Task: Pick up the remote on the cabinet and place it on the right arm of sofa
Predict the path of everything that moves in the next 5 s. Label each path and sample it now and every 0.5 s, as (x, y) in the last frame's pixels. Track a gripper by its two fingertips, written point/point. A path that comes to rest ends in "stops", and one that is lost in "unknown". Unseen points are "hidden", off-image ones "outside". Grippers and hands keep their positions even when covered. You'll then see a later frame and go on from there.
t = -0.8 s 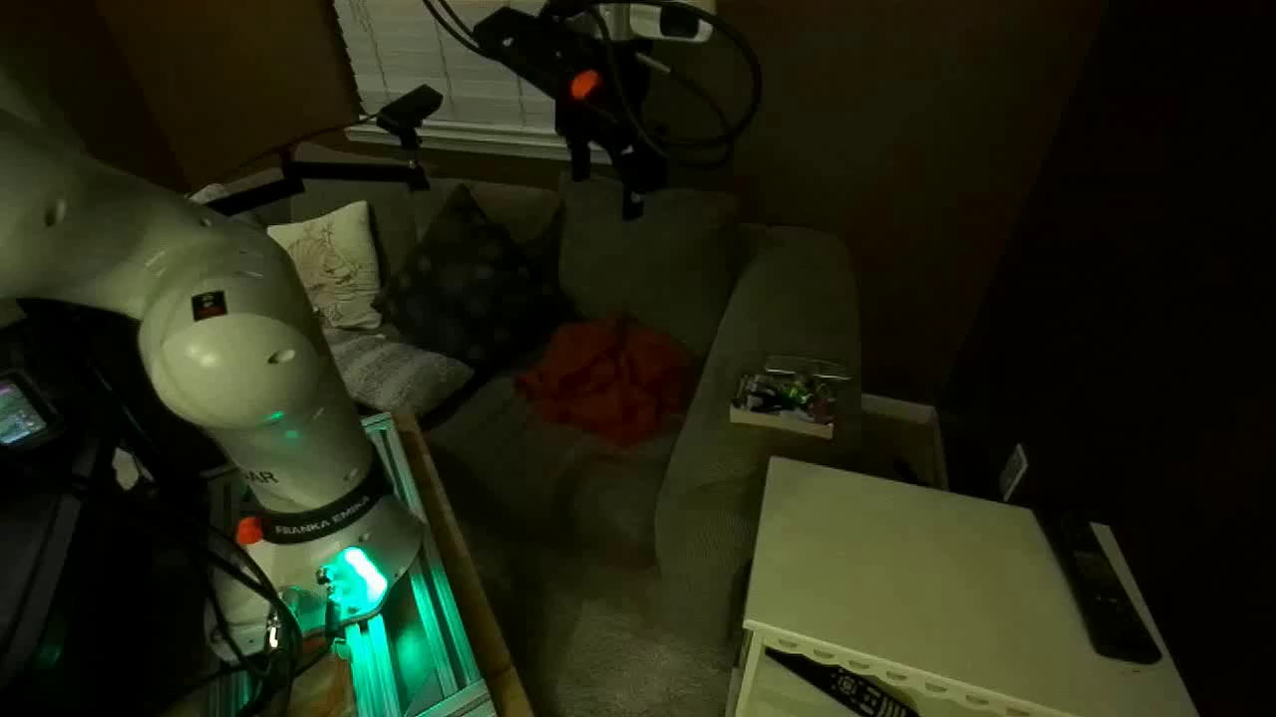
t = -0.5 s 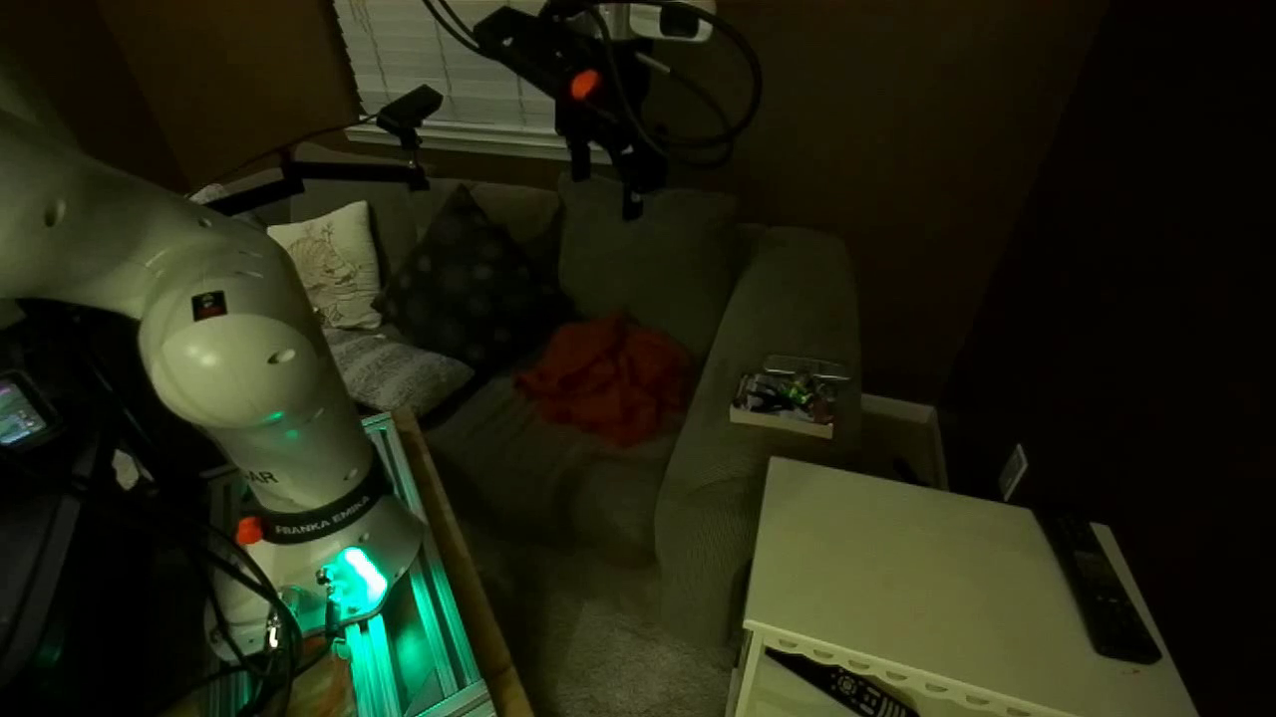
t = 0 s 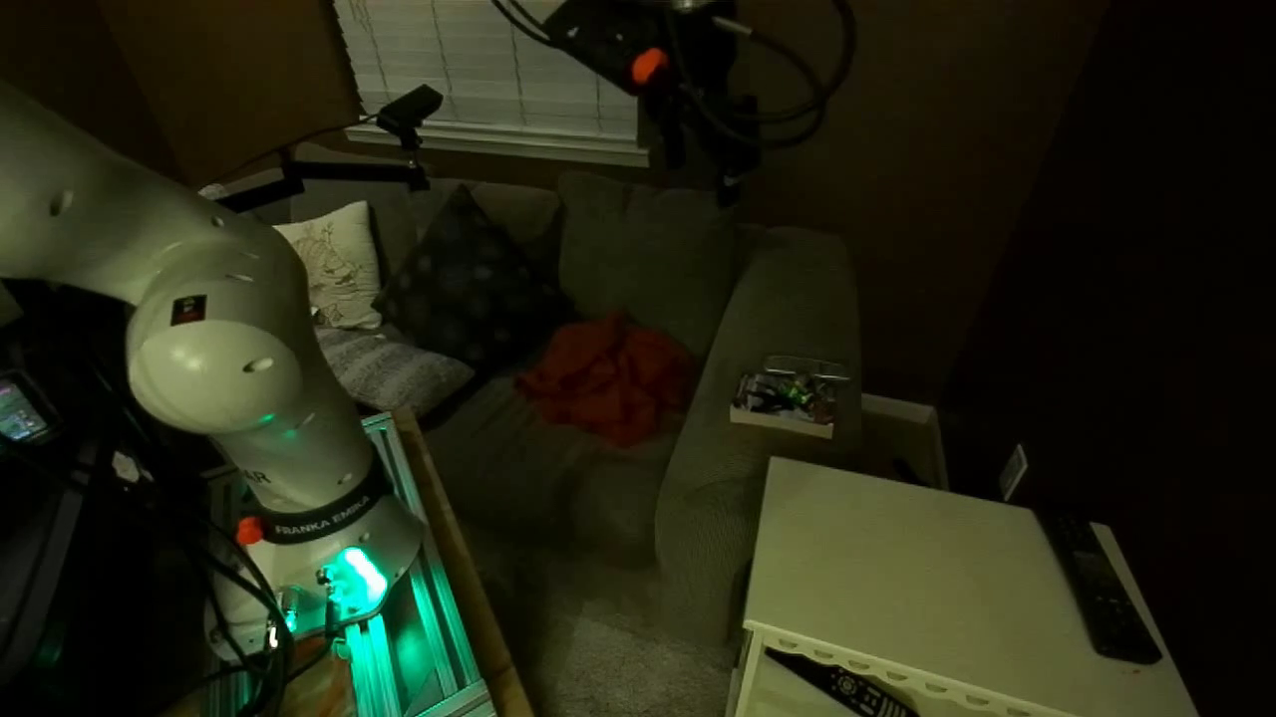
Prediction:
gripper: (732, 203)/(684, 170) (920, 233)/(846, 203) (957, 256)/(876, 222) (1016, 309)/(886, 253) (996, 361)/(898, 300) (1064, 366)/(951, 315) (1152, 461)/(1029, 431) (1131, 537)/(1026, 505) (1149, 539)/(1044, 515) (1128, 567)/(1035, 554) (1130, 563)/(1041, 557)

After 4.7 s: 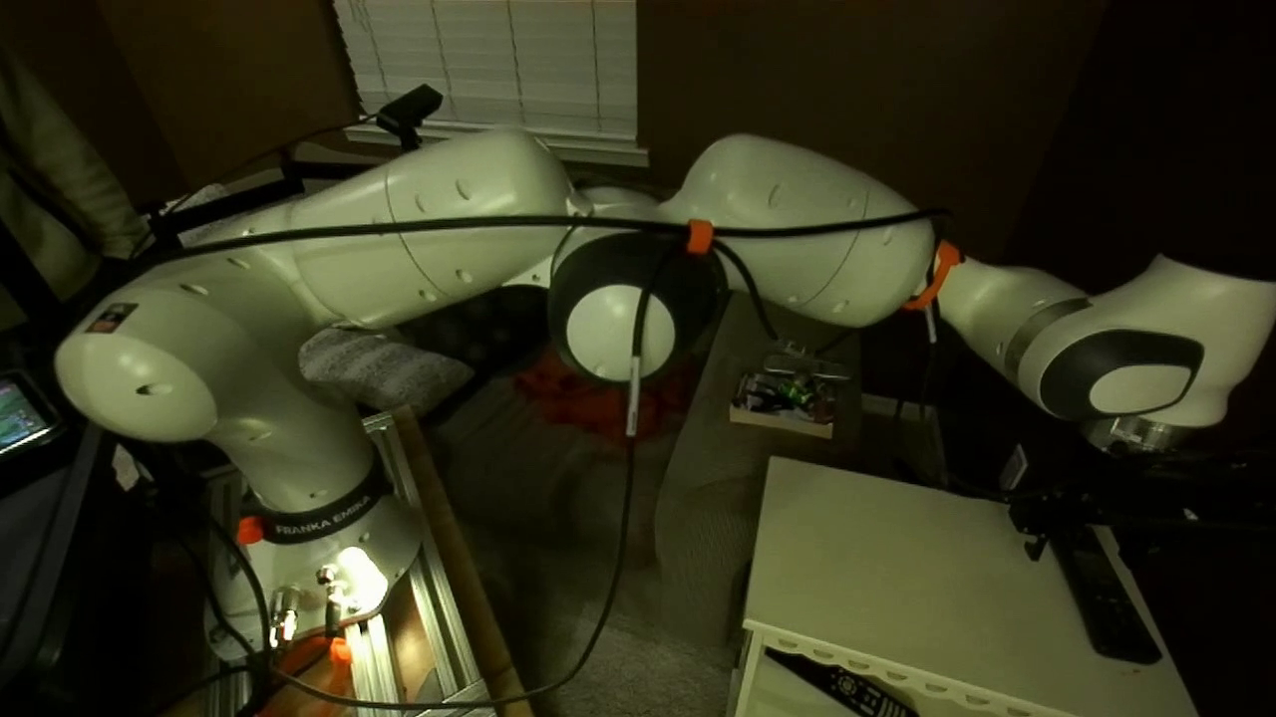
black remote control: (1097, 584) (1081, 576) (1065, 569) (989, 485) (893, 390) (875, 383) (817, 346) (800, 330) (803, 322) (805, 324) (810, 334)
gripper: (1130, 566)/(1039, 557) (1124, 571)/(1039, 565) (1106, 583)/(1056, 579) (1008, 490)/(972, 487) (907, 394)/(884, 396) (892, 386)/(872, 391) (810, 337)/(800, 344) (807, 331)/(801, 339) (813, 317)/(813, 329) (802, 321)/(806, 335) (820, 332)/(822, 348)

